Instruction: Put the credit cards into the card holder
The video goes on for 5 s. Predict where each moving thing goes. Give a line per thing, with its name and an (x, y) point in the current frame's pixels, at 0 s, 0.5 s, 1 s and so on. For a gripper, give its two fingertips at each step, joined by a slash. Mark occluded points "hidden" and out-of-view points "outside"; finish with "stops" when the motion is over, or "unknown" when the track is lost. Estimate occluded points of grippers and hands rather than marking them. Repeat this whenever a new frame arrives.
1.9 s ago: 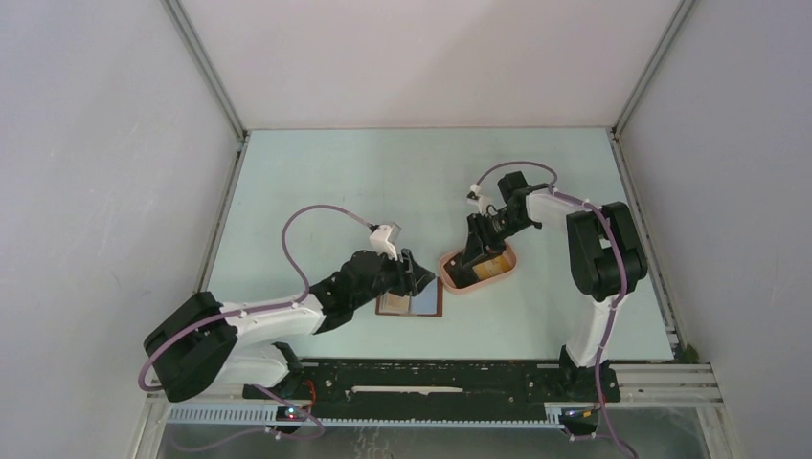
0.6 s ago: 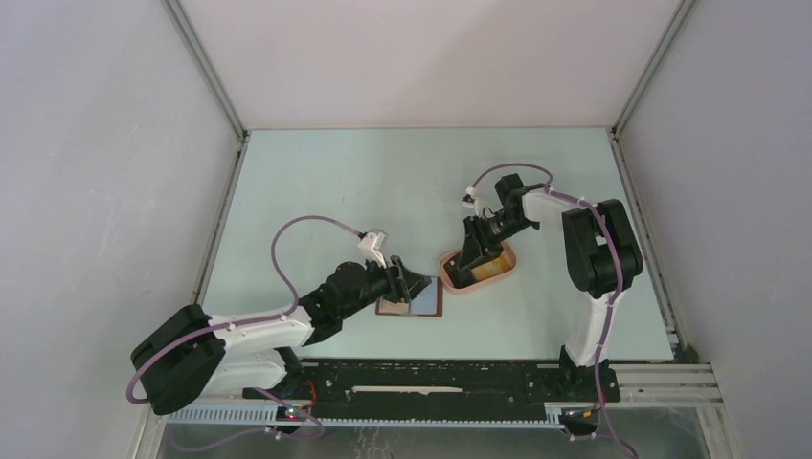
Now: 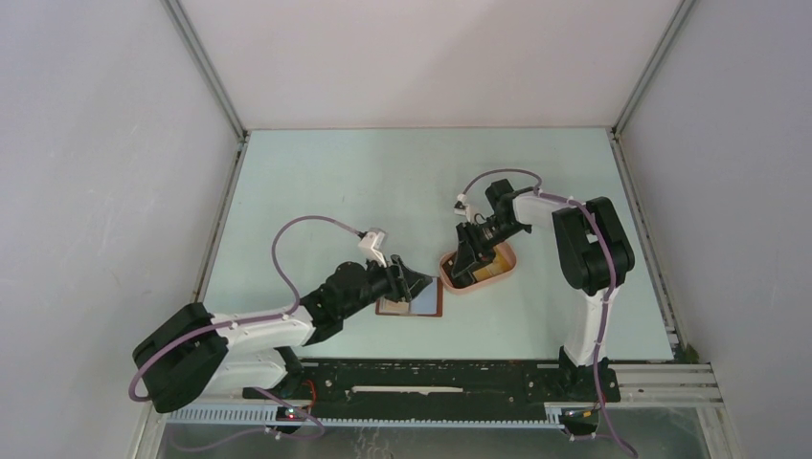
black credit card: (462, 271) (462, 271) (462, 269) (465, 265) (473, 256) (481, 246) (474, 246) (482, 239) (484, 237) (487, 237) (477, 258)
black credit card: hidden hidden hidden hidden (459, 270) (459, 270) (459, 270) (459, 270) (460, 266) (459, 238) (461, 231)
peach oval tray: (477, 268) (477, 268) (477, 268) (477, 268) (477, 268) (477, 268) (477, 268) (477, 268) (478, 263) (477, 242) (476, 236)
robot's left gripper: (418, 274)/(430, 277) (418, 275)/(430, 278) (417, 276)/(430, 279) (417, 276)/(429, 279) (416, 273)/(428, 276) (400, 275)/(414, 279) (408, 292)/(408, 292) (438, 310)/(438, 310) (460, 289)/(460, 289) (457, 254)/(457, 254) (425, 253)/(435, 255)
robot's right gripper: (453, 275)/(459, 275) (457, 271)/(462, 271) (464, 266)/(468, 267) (470, 263)/(471, 263) (481, 250)/(481, 250) (484, 246)/(484, 246) (477, 245)/(477, 245) (487, 236)/(487, 236) (489, 235)/(489, 235) (495, 233)/(495, 233) (480, 259)/(480, 259)

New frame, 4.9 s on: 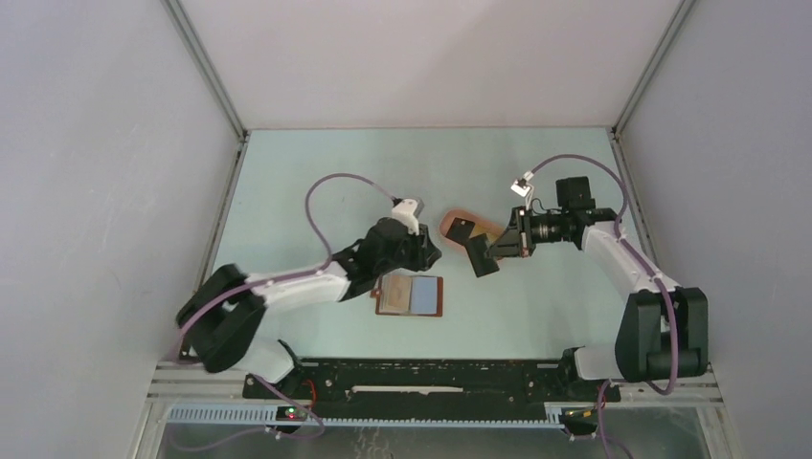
black credit card: (481, 255) (448, 283) (427, 292) (427, 293) (426, 293) (421, 291) (416, 288) stops
robot's left gripper: (432, 251)/(440, 253) (388, 277)/(401, 281) (379, 288)/(392, 290) (381, 298)/(388, 299) (383, 297)/(385, 297) (386, 299)/(387, 299) (389, 302)/(390, 302) stops
robot's right gripper: (485, 253)/(485, 253) (448, 284)/(448, 284) (430, 294)/(430, 294) (431, 289)/(431, 289) (428, 293)/(428, 293) (424, 289)/(424, 289) (418, 285)/(418, 285) stops

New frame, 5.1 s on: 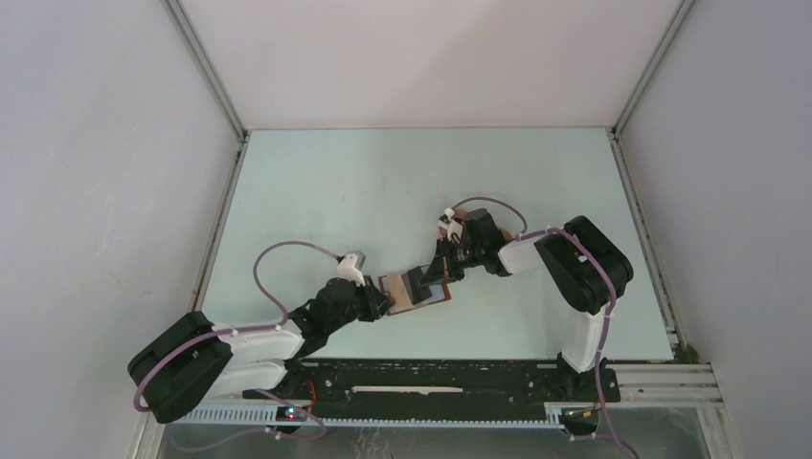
black credit card: (416, 285) (414, 285) (410, 286) (407, 288) (403, 293) (398, 301) (395, 304) stops
brown open card holder: (414, 289) (414, 289) (415, 288) (414, 288) (411, 291) (406, 298) (404, 303) stops
robot's left gripper: (393, 300)/(393, 300) (395, 300)/(395, 300) (395, 301)/(396, 301) (395, 302)/(395, 302) (394, 303)/(395, 303) (393, 301)/(393, 301) (381, 299)/(382, 299) (372, 310)/(372, 310) (376, 306)/(376, 306) (373, 302)/(373, 302) (374, 281)/(390, 284)
robot's right gripper: (420, 282)/(420, 282) (416, 283)/(416, 283) (413, 285)/(415, 285) (409, 286)/(414, 285) (403, 292)/(409, 289) (398, 302)/(403, 299) (405, 295)/(405, 295) (404, 294)/(404, 294) (403, 304)/(403, 304) (414, 266)/(414, 266) (484, 209)/(496, 195)

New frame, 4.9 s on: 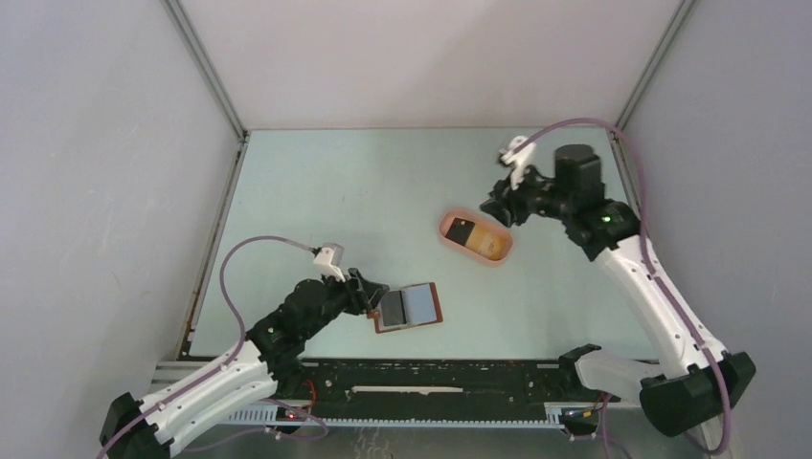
robot's left gripper: (373, 284)/(387, 286) (382, 265)/(403, 272) (376, 262)/(398, 269) (377, 267)/(398, 273) (377, 268)/(398, 273) (377, 268)/(398, 273) (375, 271)/(398, 275) stops
robot's right gripper: (479, 208)/(486, 198) (473, 249)/(487, 231) (465, 243)/(477, 231) (465, 248)/(478, 237) (463, 254)/(475, 243) (463, 254)/(476, 244) (462, 255)/(475, 246) (461, 256)/(473, 247) (460, 256)/(472, 249) (456, 251)/(469, 250) (457, 246)/(472, 251)

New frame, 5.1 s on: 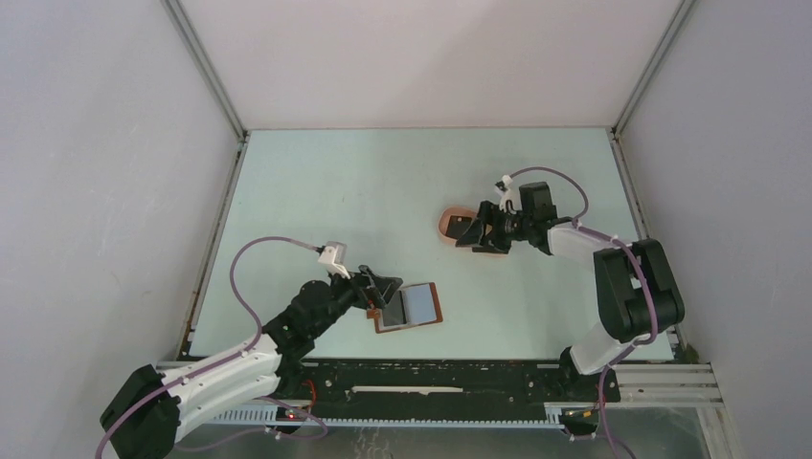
black credit card: (459, 227) (458, 228) (458, 228) (456, 227) (453, 226) (446, 227) (444, 227) (443, 226) (446, 218) (454, 214) (459, 222)
peach oval tray: (476, 232) (476, 232) (476, 232) (475, 230) (472, 230) (465, 229) stops
robot's right gripper: (458, 242)/(473, 247) (460, 212)/(476, 217) (453, 218)/(471, 223) (450, 217)/(470, 224) (445, 215)/(463, 223) (439, 215)/(454, 224) (433, 214)/(445, 223) (438, 223)/(443, 227) (449, 221)/(449, 221) (458, 203)/(458, 203) (464, 220)/(464, 220)

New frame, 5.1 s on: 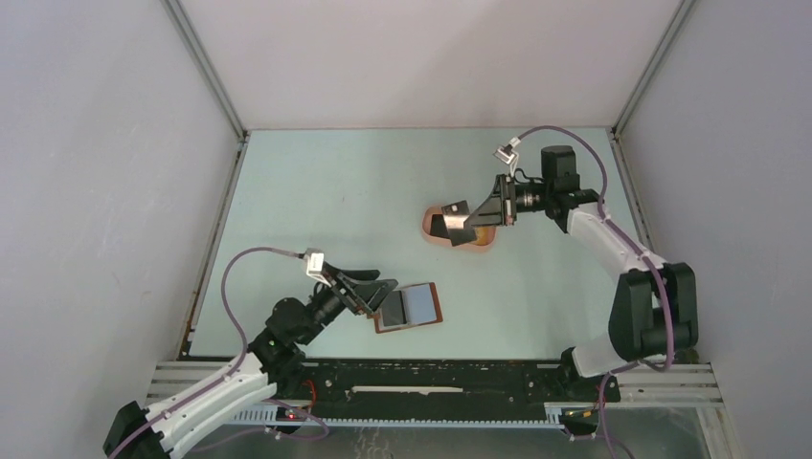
black credit card: (459, 223) (453, 248) (450, 252) (447, 255) (445, 256) (444, 258) (441, 264) (438, 269) (436, 272) (428, 282) (415, 295)
robot's left gripper: (380, 272)/(396, 279) (381, 267)/(393, 278) (382, 263)/(392, 275) (384, 260)/(394, 271) (398, 266)/(408, 271) (408, 272)/(416, 275) (424, 266)/(429, 268) (426, 263)/(427, 263) (427, 265)/(427, 266) (420, 274)/(420, 274) (409, 289)/(409, 289)
robot's right gripper: (465, 223)/(465, 223) (459, 247)/(459, 247) (453, 253)/(453, 253) (451, 255)/(451, 255) (450, 255)/(450, 255) (448, 258)/(448, 258) (445, 261)/(445, 261) (442, 268)/(442, 268) (441, 271)/(441, 271) (438, 275)/(437, 269) (455, 282)/(453, 268)

